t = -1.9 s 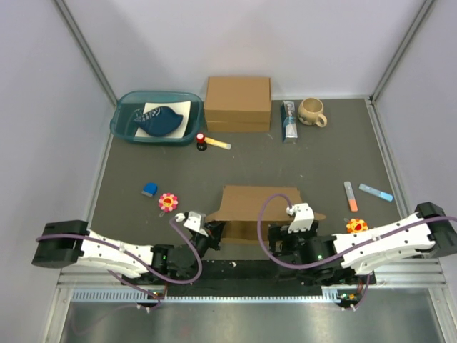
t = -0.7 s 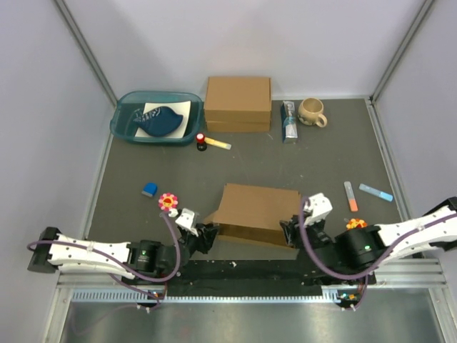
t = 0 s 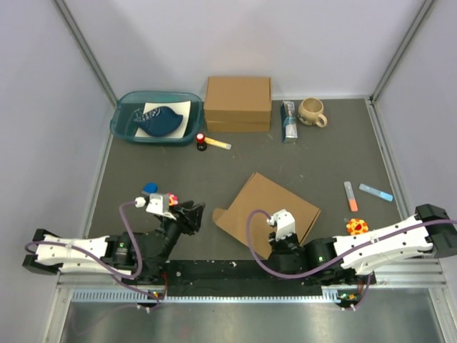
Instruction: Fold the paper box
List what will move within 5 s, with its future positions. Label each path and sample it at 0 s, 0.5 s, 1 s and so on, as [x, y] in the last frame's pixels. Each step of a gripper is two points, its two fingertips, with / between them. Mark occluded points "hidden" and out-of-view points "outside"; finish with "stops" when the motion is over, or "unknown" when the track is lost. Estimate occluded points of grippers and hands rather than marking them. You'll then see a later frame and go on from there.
brown cardboard box: [268, 217] [268, 217] [270, 217] [261, 212] [253, 206] [244, 201] [241, 197] [242, 198] [244, 200] [246, 199] [251, 194]
robot's left gripper: [192, 201]/[203, 203] [226, 192]/[241, 198] [236, 197]/[249, 201] [231, 196]/[244, 199] [207, 198]/[222, 200] [186, 174]/[204, 171] [203, 188]/[218, 186] [204, 190]/[214, 188] [201, 195]/[213, 192] [208, 202]/[211, 201] [214, 191]/[218, 190]
robot's right gripper: [272, 243]/[276, 241] [273, 241]/[275, 240] [291, 218]/[309, 218] [295, 230]/[315, 235] [275, 212]/[291, 216] [270, 201]/[288, 203] [266, 195]/[284, 195] [268, 194]/[287, 194] [270, 196]/[290, 197] [271, 196]/[289, 197] [276, 195]/[285, 196]

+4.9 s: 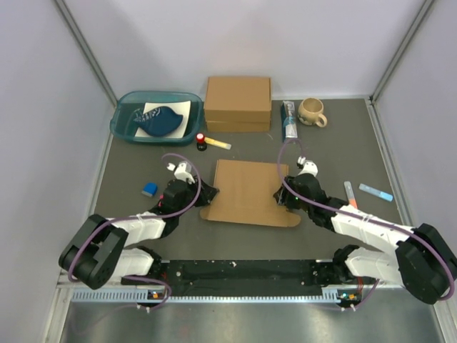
brown cardboard box: [251, 194] [251, 196] [251, 197] [251, 197] [251, 197] [252, 196] [252, 195] [251, 197] [253, 184] stops
robot's left gripper: [214, 191]/[218, 190] [209, 195]/[218, 194] [193, 184]/[196, 183] [201, 192]/[201, 192] [207, 192]/[207, 192] [212, 193]/[212, 193] [210, 187]/[210, 187] [209, 189]/[209, 189] [209, 172]/[209, 172] [209, 182]/[209, 182] [203, 183]/[203, 183]
robot's right gripper: [275, 195]/[285, 196] [275, 198]/[296, 200] [302, 189]/[302, 189] [292, 203]/[292, 203] [289, 204]/[289, 204] [290, 203]/[290, 203] [294, 199]/[294, 199] [294, 194]/[294, 194] [294, 188]/[294, 188] [294, 184]/[294, 184] [295, 179]/[297, 179]

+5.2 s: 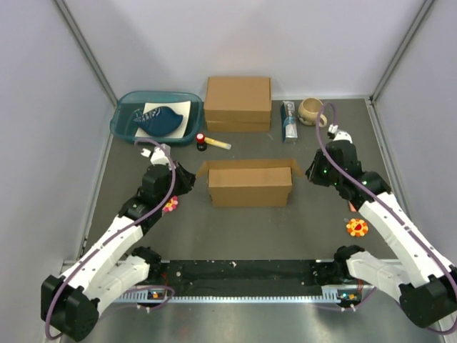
robot's left gripper: [193, 176]/[195, 176] [169, 175]/[176, 171] [161, 173]/[172, 168] [171, 164]/[182, 161] [198, 167]/[209, 169] [206, 168]/[208, 168] [207, 167]/[207, 167] [210, 162]/[210, 162] [210, 162]/[210, 162] [206, 164]/[209, 164] [200, 166]/[207, 167]
robot's right gripper: [308, 172]/[311, 172] [307, 161]/[317, 161] [294, 164]/[305, 163] [296, 164]/[299, 164] stops

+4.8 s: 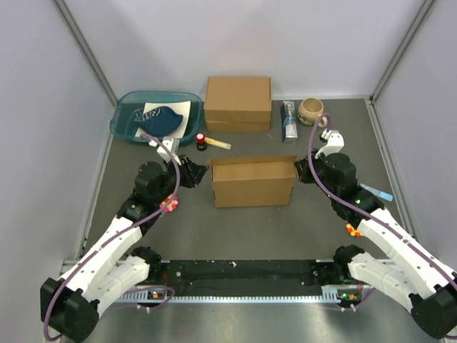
robot's left gripper: [202, 165]/[207, 166] [201, 166]/[204, 167] [207, 166]/[207, 166] [210, 165]/[210, 165] [212, 164]/[212, 164] [214, 168]/[214, 168] stops
robot's right gripper: [296, 162]/[296, 162] [295, 162]/[295, 162] [295, 162]/[295, 162] [296, 162]/[296, 162] [297, 162]/[297, 162] [297, 162]/[297, 162] [297, 163]/[297, 163] [297, 167]/[299, 167] [299, 167]/[304, 167] [301, 162]/[303, 162] [300, 168]/[300, 168]

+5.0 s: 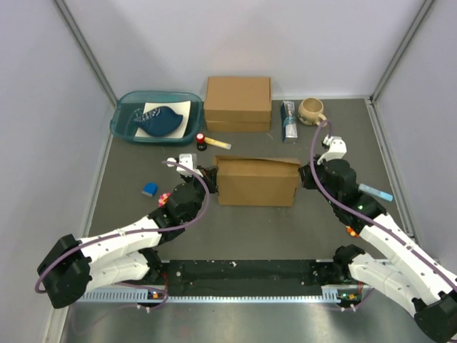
robot's left gripper: [217, 169]/[217, 169] [207, 177]/[214, 177] [199, 177]/[213, 178] [199, 167]/[212, 169] [205, 167]/[212, 168] [212, 166]/[212, 166] [213, 169]/[213, 169] [214, 173]/[214, 173] [215, 175]/[215, 175] stops
robot's right gripper: [300, 168]/[300, 168] [299, 169]/[299, 169] [299, 169]/[299, 169] [299, 168]/[299, 168] [298, 169]/[298, 169] [298, 169]/[298, 169] [298, 169]/[298, 169] [298, 169]/[298, 169] [298, 169]/[298, 169] [301, 171]/[304, 171] [304, 175]/[312, 175]

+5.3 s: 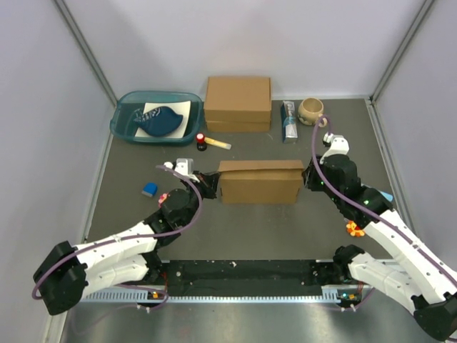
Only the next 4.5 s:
robot's left gripper: [220, 174]/[220, 174] [221, 173]/[221, 173] [221, 173]/[221, 173] [222, 171]/[222, 171] [223, 171]/[223, 171] [224, 171]/[224, 171] [224, 172]/[224, 172] [223, 172]/[225, 172] [212, 187]/[221, 189] [206, 173]/[209, 174]
robot's right gripper: [304, 172]/[309, 172] [303, 167]/[306, 167] [305, 166]/[305, 166] [305, 169]/[305, 169] [307, 159]/[314, 159] [284, 172]/[285, 172] [283, 166]/[283, 166] [274, 164]/[274, 164] [273, 160]/[273, 160] [273, 158]/[273, 158]

